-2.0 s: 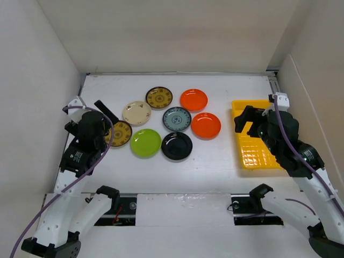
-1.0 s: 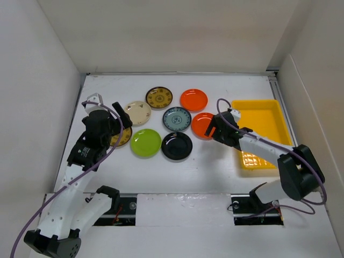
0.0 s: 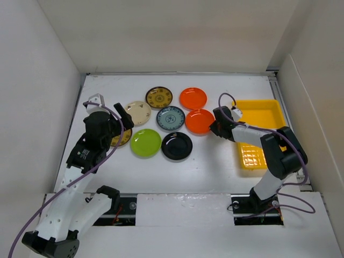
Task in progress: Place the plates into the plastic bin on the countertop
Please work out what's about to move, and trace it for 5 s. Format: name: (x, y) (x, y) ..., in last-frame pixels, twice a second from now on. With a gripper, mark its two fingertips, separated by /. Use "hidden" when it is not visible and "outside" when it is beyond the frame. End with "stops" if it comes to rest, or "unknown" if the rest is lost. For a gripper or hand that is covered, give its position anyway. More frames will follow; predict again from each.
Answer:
orange plate: (200, 121) (217, 103) (260, 116) (259, 123) (255, 126) stops
orange plate: (193, 98) (193, 98) (193, 98) (193, 98) (193, 98) (193, 98) (193, 98) (192, 98) (235, 108) (265, 119) (257, 124)
robot's left gripper: (110, 123)/(129, 115) (112, 124)/(130, 116) (112, 124)/(131, 116) (113, 124)/(132, 116) (113, 124)/(132, 117) (116, 125)/(134, 118) stops
robot's right gripper: (213, 127)/(213, 127) (230, 110)/(230, 110) (278, 126)/(278, 126) (266, 125)/(270, 131) (238, 90)/(252, 101) (198, 92)/(212, 96) (199, 96)/(210, 100) (203, 99)/(203, 99) (231, 92)/(231, 92) (277, 128)/(277, 128) (269, 131)/(269, 131)

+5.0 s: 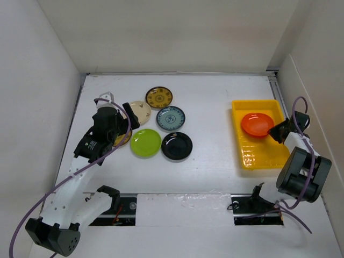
blue patterned plate: (171, 118) (171, 118) (171, 118) (172, 119) (173, 119) (180, 117) (230, 96) (258, 122) (253, 121) stops
robot's right gripper: (269, 131)/(269, 131) (263, 118)/(271, 129) (206, 76)/(221, 82) (183, 111)/(194, 113) (183, 116)/(188, 117) (191, 118)/(191, 118) (251, 101)/(251, 101) (268, 130)/(268, 130) (239, 104)/(252, 113) (189, 140)/(199, 140) (184, 142)/(184, 142)

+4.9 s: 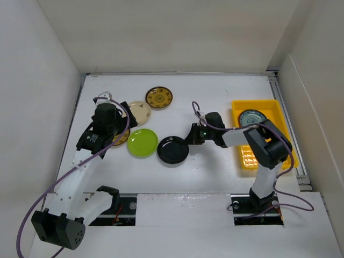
black plate: (173, 150) (223, 114) (263, 118) (253, 120) stops
green plate: (142, 142) (142, 142) (142, 142) (142, 142) (142, 142) (142, 142) (178, 135) (224, 127) (254, 120) stops
robot's left gripper: (115, 125)/(133, 118) (115, 125)/(134, 118) (116, 125)/(134, 118) (113, 126)/(131, 118) (100, 130)/(116, 118) (100, 130)/(116, 118) (100, 130)/(117, 118) stops
robot's right gripper: (184, 142)/(184, 142) (238, 114)/(238, 114) (275, 123)/(275, 123) (242, 101)/(256, 110) (169, 139)/(179, 138) (153, 138)/(157, 138) (197, 120)/(197, 120) (276, 122)/(276, 122) (259, 109)/(270, 122) (171, 114)/(185, 116) (168, 103)/(178, 109)

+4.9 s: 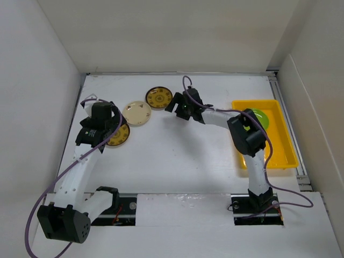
yellow patterned plate with brown rim: (159, 97) (158, 97) (169, 98) (237, 109) (254, 114) (254, 117) (254, 120) stops
cream plate: (137, 113) (137, 113) (137, 113) (137, 113) (137, 113) (137, 113) (137, 113) (160, 106) (191, 97) (238, 106) (254, 117)
robot's right gripper: (166, 108)/(177, 114) (167, 95)/(171, 98) (178, 102)/(178, 102) (253, 105)/(253, 105) (263, 121)/(268, 130) (215, 99)/(228, 106) (150, 112)/(161, 116) (150, 113)/(150, 113) (186, 107)/(186, 107) (263, 118)/(263, 118) (263, 123)/(264, 124)

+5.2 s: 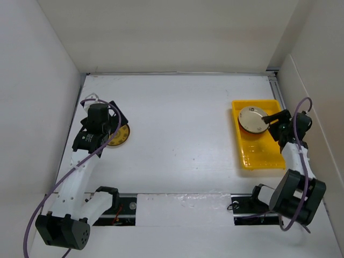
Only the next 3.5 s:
yellow patterned plate with brown rim: (115, 133) (115, 133) (115, 133) (118, 131) (165, 110) (239, 118) (255, 120) (254, 120)
robot's left gripper: (105, 128)/(122, 117) (102, 128)/(119, 117) (78, 137)/(90, 119) (78, 136)/(91, 118) (98, 127)/(114, 114) (103, 126)/(119, 115) stops
robot's right gripper: (263, 116)/(269, 128) (211, 107)/(224, 114) (131, 127)/(142, 130) (125, 129)/(127, 130) (176, 109)/(176, 109) (268, 125)/(268, 126) (263, 118)/(270, 131) (246, 104)/(260, 113)

